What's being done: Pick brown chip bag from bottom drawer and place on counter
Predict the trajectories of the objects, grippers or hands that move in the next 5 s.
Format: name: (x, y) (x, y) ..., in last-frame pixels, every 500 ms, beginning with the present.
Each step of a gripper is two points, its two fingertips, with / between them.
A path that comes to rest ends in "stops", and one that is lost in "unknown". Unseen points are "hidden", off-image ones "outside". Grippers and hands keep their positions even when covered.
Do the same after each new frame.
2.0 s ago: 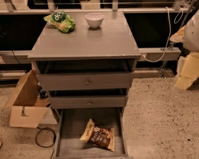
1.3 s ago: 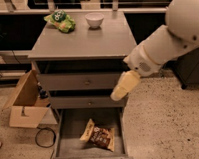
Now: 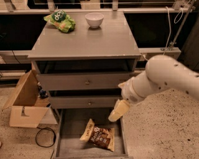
brown chip bag: (99, 136) (99, 136) (99, 136) (99, 136) (99, 136) (99, 136) (99, 136) (99, 136) (99, 134) (98, 130) (105, 124)
robot gripper with yellow fingers: (118, 86)/(110, 120) (118, 93)/(110, 125) (118, 100)/(110, 129) (116, 107)/(110, 134) (113, 114)/(107, 141) (108, 121)/(103, 145) (103, 122)/(98, 146) (100, 124)/(95, 143) (98, 128)/(95, 138) (97, 128)/(96, 132) (106, 123)/(105, 128)

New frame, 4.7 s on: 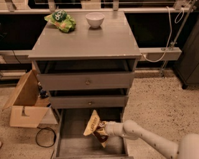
brown chip bag: (98, 128) (108, 122) (119, 122) (119, 118) (121, 104) (119, 98) (118, 94) (126, 76) (135, 53) (135, 36) (126, 27)
robot gripper with yellow fingers: (98, 126)/(96, 130) (111, 121)/(109, 127) (122, 121)/(120, 127) (123, 117)/(121, 122) (125, 104)/(123, 110) (122, 96)/(120, 102) (121, 93)/(118, 98) (128, 74)/(126, 80) (136, 51)/(134, 58) (135, 33)/(132, 40) (123, 21)/(121, 28)

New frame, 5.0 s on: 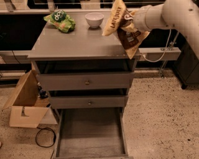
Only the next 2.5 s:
brown chip bag: (126, 27) (113, 26) (102, 27) (97, 29) (95, 32) (95, 32)
robot gripper with yellow fingers: (123, 21)/(121, 28) (111, 20)/(108, 27) (100, 21)/(97, 28) (97, 19)/(93, 30) (99, 11)/(93, 36) (108, 5)/(100, 35)

